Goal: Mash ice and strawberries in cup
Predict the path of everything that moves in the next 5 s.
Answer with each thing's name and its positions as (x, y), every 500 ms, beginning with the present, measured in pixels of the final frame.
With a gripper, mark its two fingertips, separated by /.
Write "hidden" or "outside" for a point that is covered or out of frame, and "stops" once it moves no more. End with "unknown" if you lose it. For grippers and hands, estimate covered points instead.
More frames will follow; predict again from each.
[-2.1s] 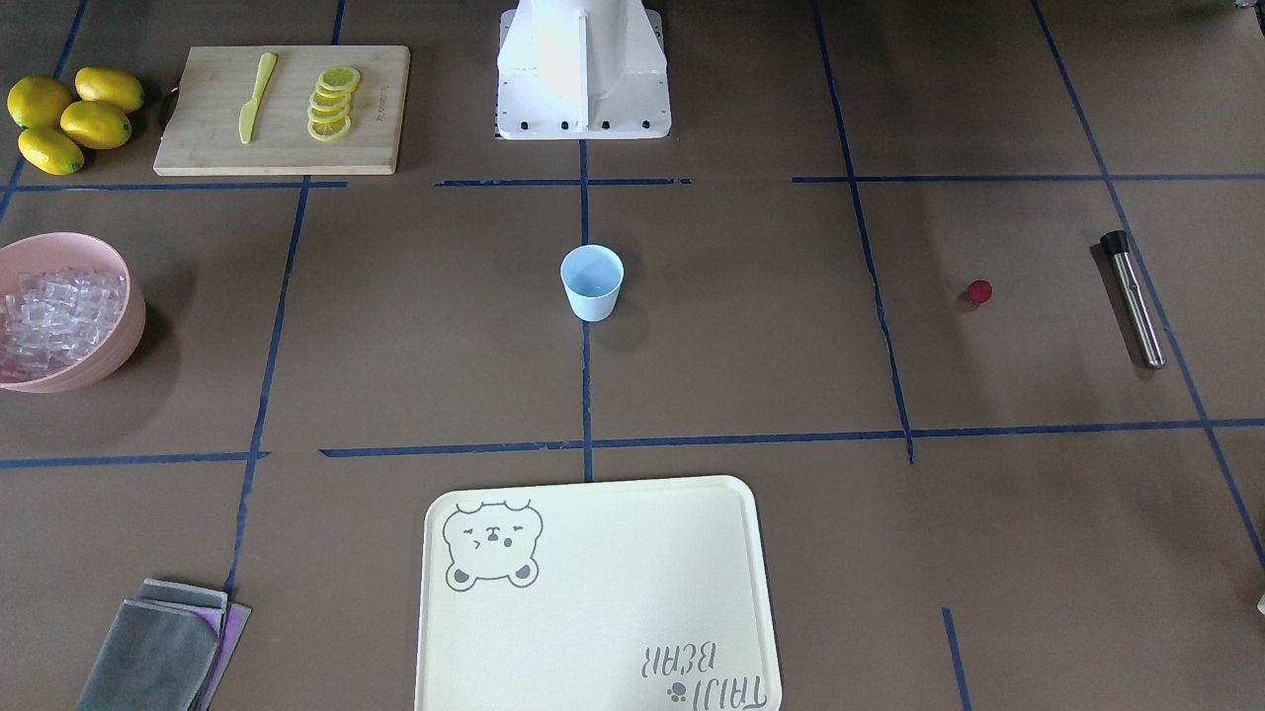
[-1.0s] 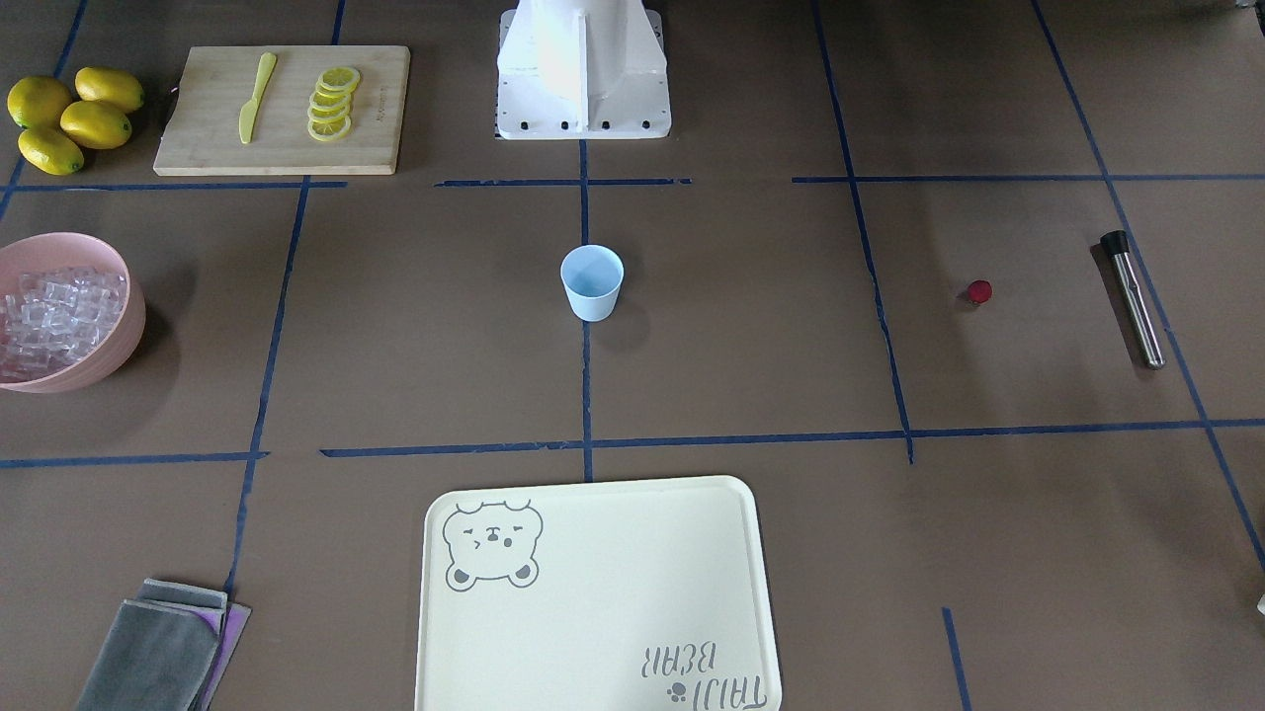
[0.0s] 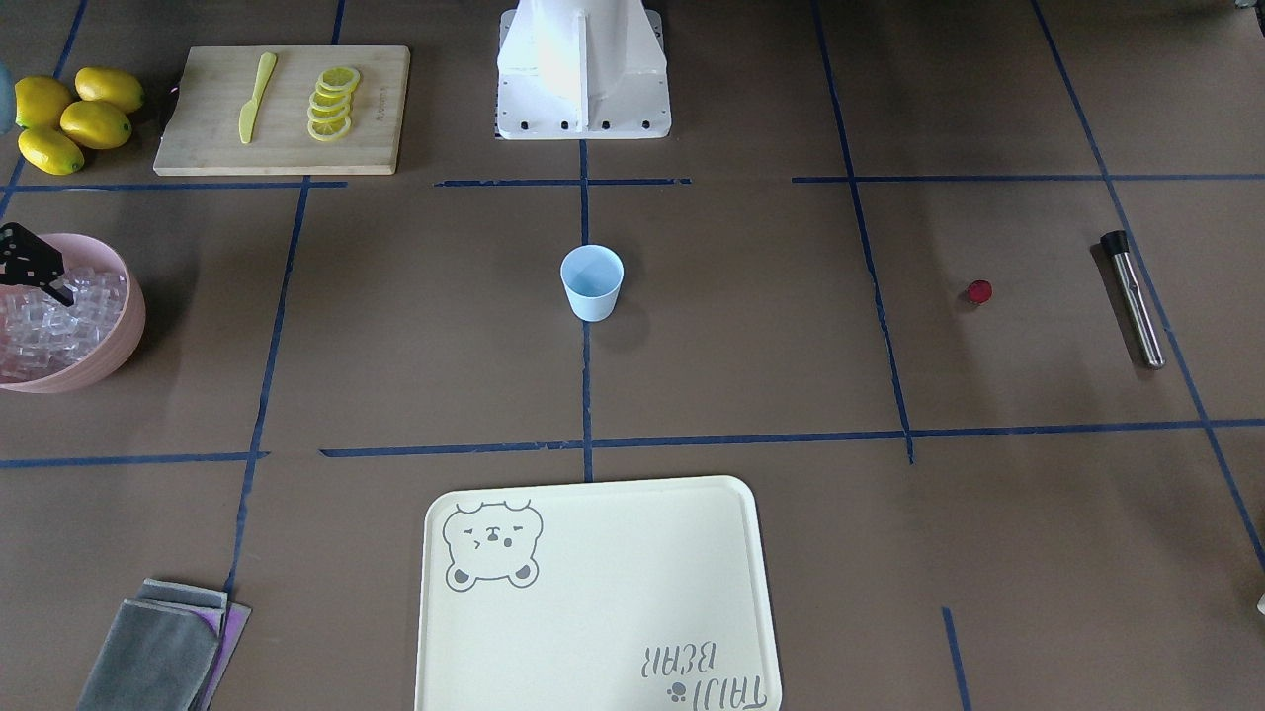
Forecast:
clear ice cube: (38, 330) (38, 330) (38, 330) (38, 330) (38, 330) (38, 330) (50, 328) (154, 309) (429, 261) (511, 258) (575, 258)
robot's right gripper: (71, 302)/outside (83, 308)/(17, 336) (89, 311)/(32, 336) (87, 314)/(37, 336) (86, 316)/(46, 334) (78, 321)/(56, 331) (46, 331)/(21, 341) (168, 313)/(142, 321) (450, 268)/(426, 272) (596, 238)/(573, 239) (608, 260)/(587, 260)

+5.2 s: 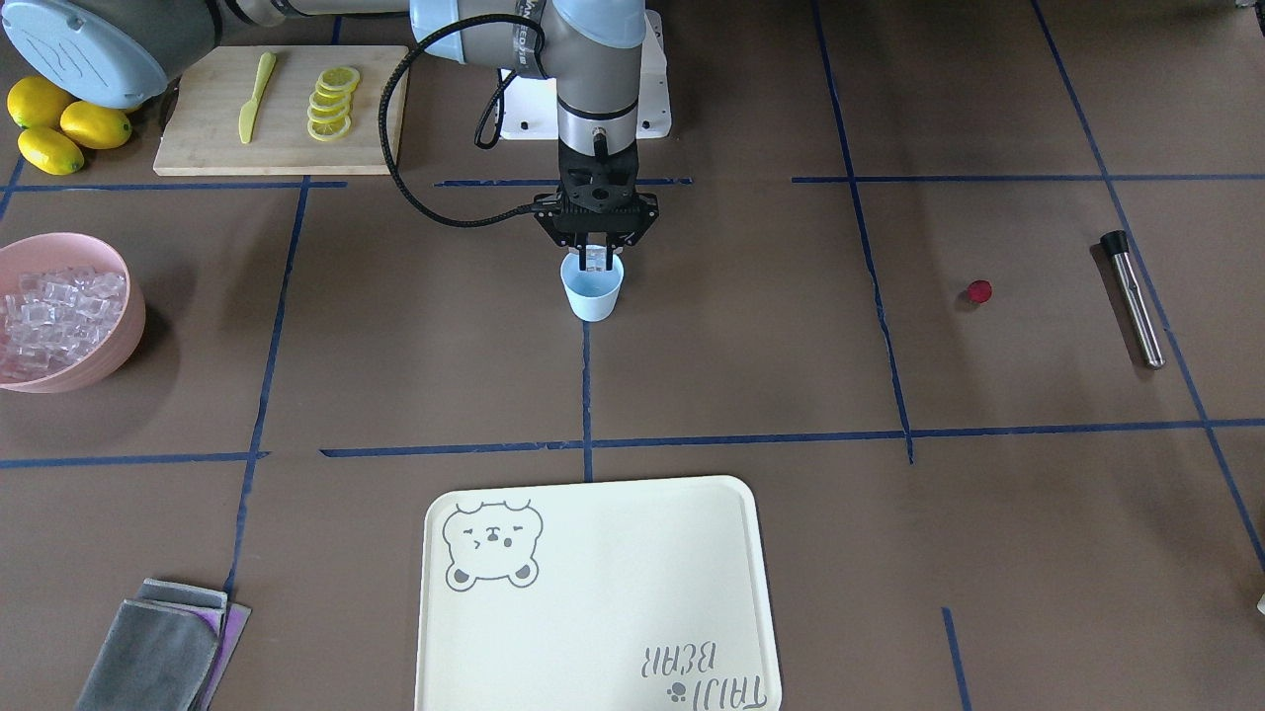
robot's right gripper: (607, 266)/(586, 266) (620, 264)/(568, 265) (594, 273)/(518, 274) (387, 289)/(301, 298) (166, 278)/(77, 292) (66, 251)/outside (72, 272)/outside (102, 280)/(33, 286) (99, 282)/(38, 286) stops

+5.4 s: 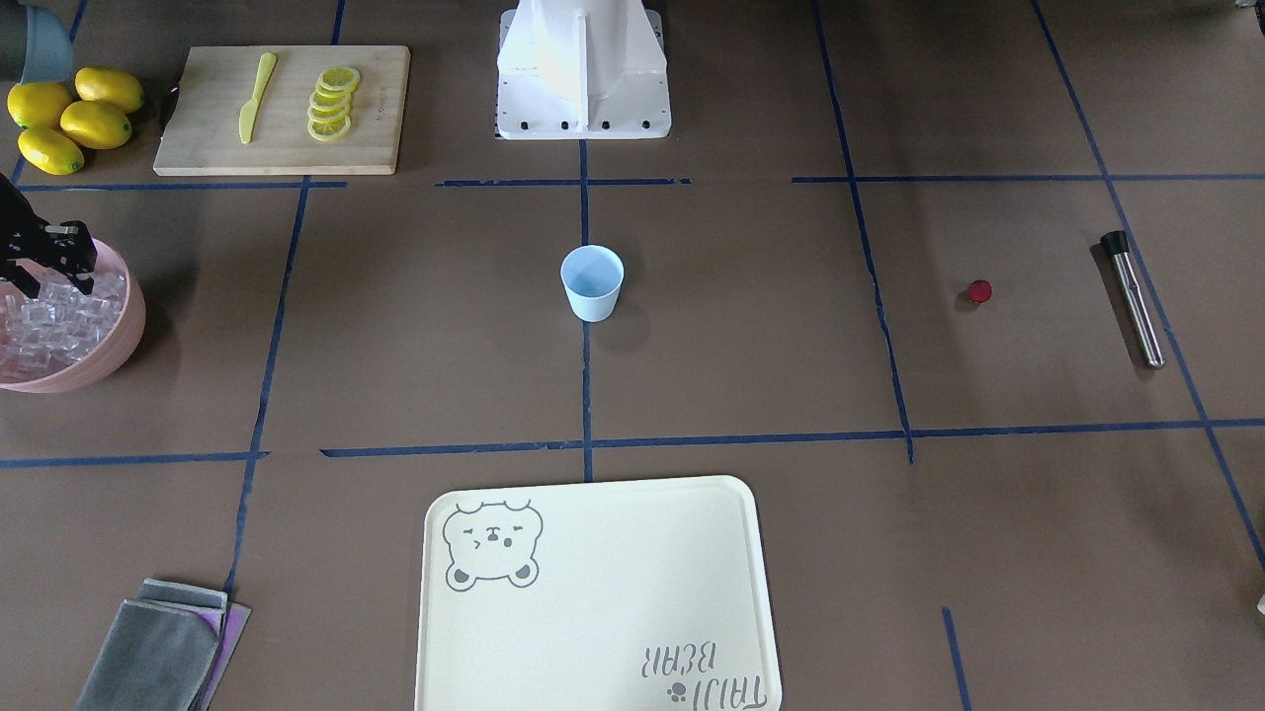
clear ice cube: (57, 290) (56, 289) (58, 281) (106, 257) (301, 230) (476, 236) (580, 250) (591, 265) hidden hidden hidden
robot's right gripper: (91, 290)/(42, 293) (78, 292)/(51, 294) (66, 278)/(41, 280) (117, 262)/(89, 265) (320, 228)/(291, 231) (517, 215)/(491, 216) (606, 261)/(584, 261) (601, 267)/(580, 266) (610, 263)/(564, 262) (545, 297)/(469, 299) (285, 340)/(199, 358)

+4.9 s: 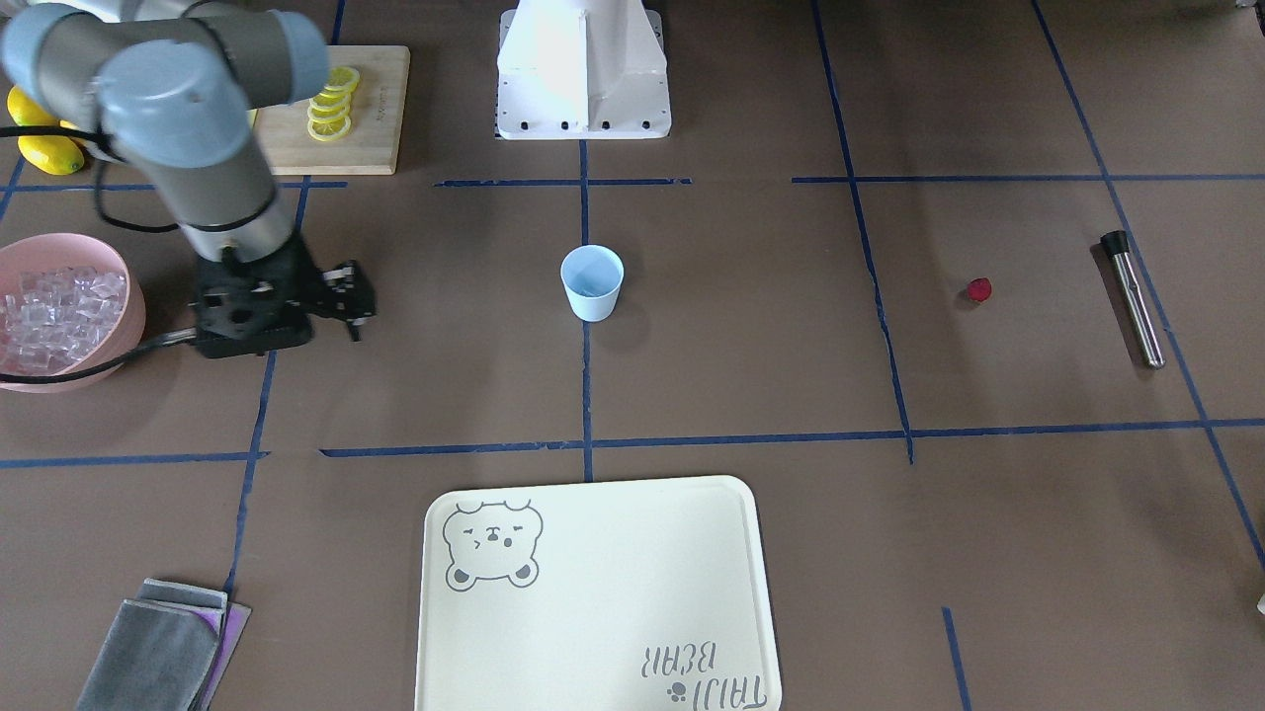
clear ice cube: (18, 316) (18, 316) (18, 316) (18, 316) (18, 316) (17, 316) (15, 315) (12, 315) (50, 313) (258, 306) (468, 275)
robot's right gripper: (358, 337)/(272, 350) (97, 315)/(9, 340) (37, 303)/outside (56, 306)/outside (68, 305)/outside (69, 306)/(7, 323) (65, 307)/(20, 319) (55, 310)/(31, 316) (36, 316)/(10, 322) (237, 326)/(213, 330) (507, 272)/(484, 273)

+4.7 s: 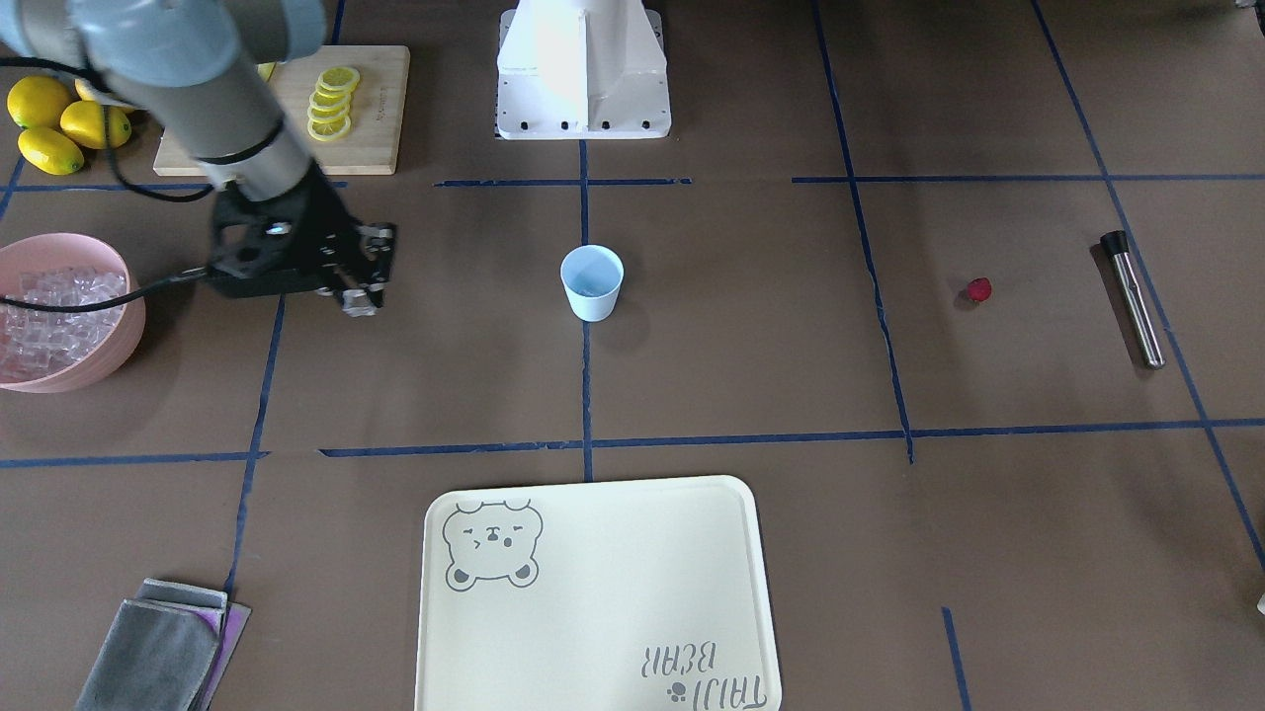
clear ice cube: (358, 302) (509, 265) (591, 245) hidden hidden hidden hidden hidden (597, 282) stops
robot's left gripper: outside outside outside outside outside outside outside outside outside outside (1218, 282)/(1145, 268)
robot's right gripper: (381, 304)/(357, 306) (575, 257)/(553, 257) (604, 250)/(583, 249) (619, 251)/(565, 249) (609, 270)/(535, 268) (435, 364)/(344, 371) (77, 411)/outside outside outside stops

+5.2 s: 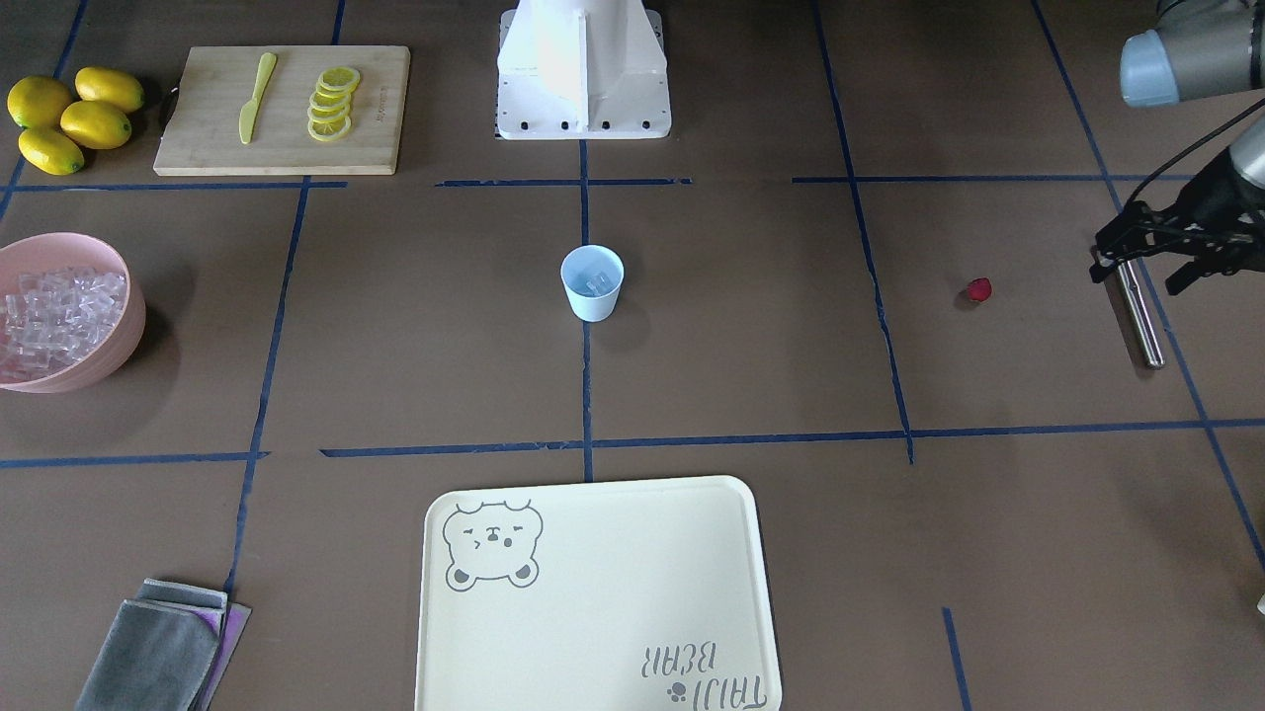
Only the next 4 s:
red strawberry: (978, 290) (978, 290) (978, 290) (978, 290) (978, 289) (977, 287) (961, 281) (856, 255) (752, 229)
robot's left gripper: (1171, 289)/(1100, 277) (1055, 300)/(989, 295) (1021, 308)/(959, 303) (1015, 306)/(955, 300) (1015, 300)/(955, 295) (1008, 296)/(953, 291) (981, 288)/(959, 285) (942, 256)/(919, 253) (784, 228)/(759, 227)

